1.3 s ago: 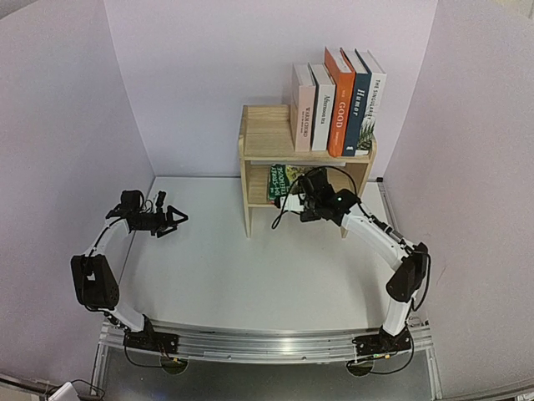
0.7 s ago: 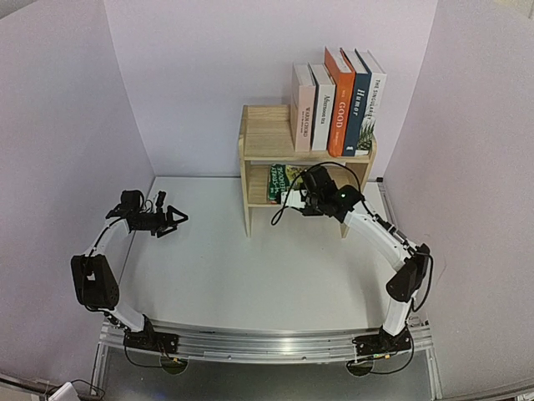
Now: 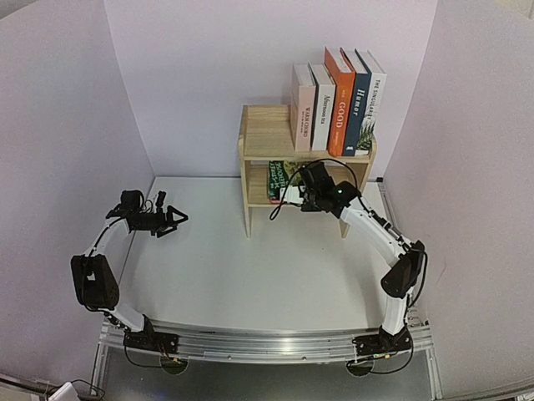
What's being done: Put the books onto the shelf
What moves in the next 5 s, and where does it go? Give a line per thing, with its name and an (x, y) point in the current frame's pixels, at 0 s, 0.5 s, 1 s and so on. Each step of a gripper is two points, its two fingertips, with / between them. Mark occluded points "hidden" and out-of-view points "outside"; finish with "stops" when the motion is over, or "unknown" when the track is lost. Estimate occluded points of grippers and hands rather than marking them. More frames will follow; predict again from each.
left gripper: (188, 218)/(177, 228) (188, 218)/(177, 228) (188, 218)/(177, 228) (193, 224)/(183, 227) (215, 208)/(218, 229) (249, 200)/(254, 228) (263, 197)/(268, 223) (267, 194)/(275, 217) (271, 191)/(281, 212) (271, 191)/(281, 212) (254, 197)/(266, 218)
right gripper: (296, 185)/(297, 192) (297, 185)/(298, 192) (298, 185)/(299, 193) (309, 191)/(310, 201) (319, 188)/(318, 197) (324, 187)/(321, 195) (324, 186)/(322, 194) (323, 184)/(321, 193) (323, 183)/(320, 191) (322, 182)/(320, 191) (326, 192)/(324, 202)

